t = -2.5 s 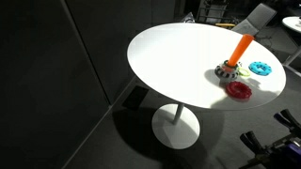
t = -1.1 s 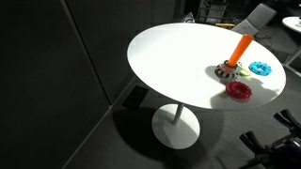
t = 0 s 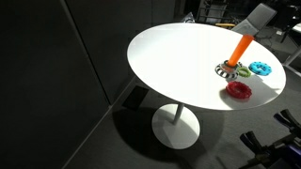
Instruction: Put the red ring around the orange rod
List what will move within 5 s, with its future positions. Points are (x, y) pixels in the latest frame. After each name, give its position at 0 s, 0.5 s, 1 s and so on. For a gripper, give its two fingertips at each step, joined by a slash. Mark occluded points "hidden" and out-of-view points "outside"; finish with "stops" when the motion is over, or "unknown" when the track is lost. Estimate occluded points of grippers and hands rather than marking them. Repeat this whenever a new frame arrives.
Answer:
red ring: (239, 90) (239, 90) (239, 90) (239, 90) (239, 90) (239, 90) (239, 90) (239, 90) (240, 90) (243, 87) (245, 78)
gripper: outside/(280, 42) outside/(280, 42) (293, 44)/(269, 49) (276, 57)/(255, 59) (271, 70)/(252, 71) (269, 77)/(250, 79) (263, 81)/(246, 83) (260, 84)/(243, 87) (258, 87)/(243, 89) (252, 88)/(246, 89) (252, 79)/(246, 80)

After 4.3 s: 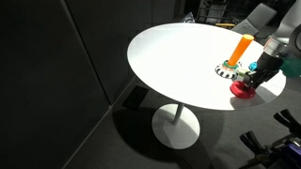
red ring: (243, 90) (244, 81) (246, 71) (252, 58) (254, 45) (253, 34) (251, 30) (250, 29) (251, 32) (251, 33) (251, 35)
gripper: (253, 89)/(245, 90) (251, 83)/(245, 84) (255, 71)/(249, 73) (261, 58)/(255, 59) (264, 45)/(257, 46) (264, 31)/(257, 32) (261, 26)/(255, 27) (259, 31)/(252, 32) (261, 32)/(254, 33) (261, 34)/(255, 35) (261, 35)/(255, 36)

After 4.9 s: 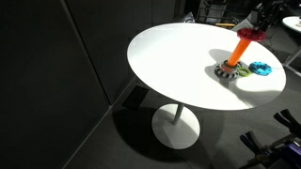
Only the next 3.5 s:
red ring: (251, 35) (251, 35) (249, 36) (247, 38) (248, 38) (246, 37) (247, 38) (233, 60)
gripper: (261, 35)/(255, 36) (261, 35)/(255, 36) (265, 33)/(252, 36) (269, 31)/(250, 34) (269, 28)/(250, 31) (266, 27)/(247, 30) (263, 28)/(245, 30) (263, 27)/(245, 30)

